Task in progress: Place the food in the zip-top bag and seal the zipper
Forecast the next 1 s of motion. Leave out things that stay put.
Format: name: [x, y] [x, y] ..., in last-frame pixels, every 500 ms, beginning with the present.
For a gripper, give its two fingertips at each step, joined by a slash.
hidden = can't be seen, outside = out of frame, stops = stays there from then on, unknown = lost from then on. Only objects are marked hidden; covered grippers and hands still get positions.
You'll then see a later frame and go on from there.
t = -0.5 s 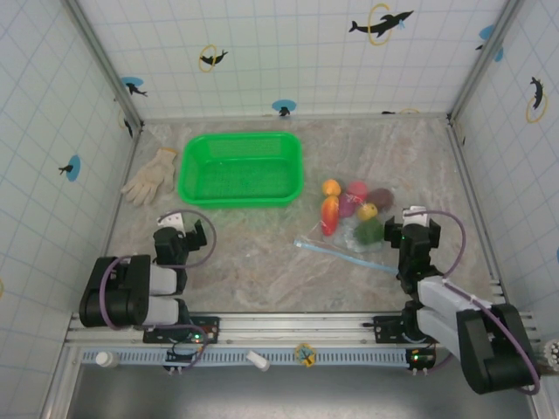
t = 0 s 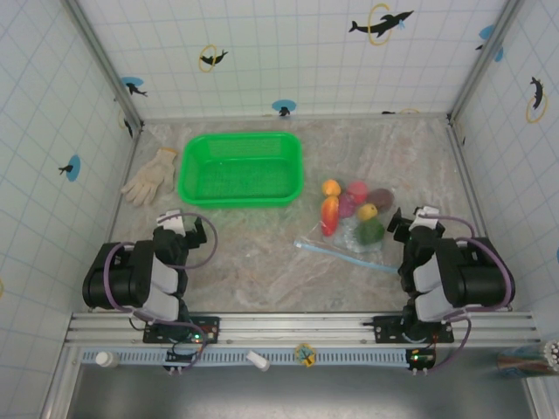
robot's right gripper: [400, 208]/[431, 217] [386, 214]/[416, 217] [385, 214]/[415, 217]

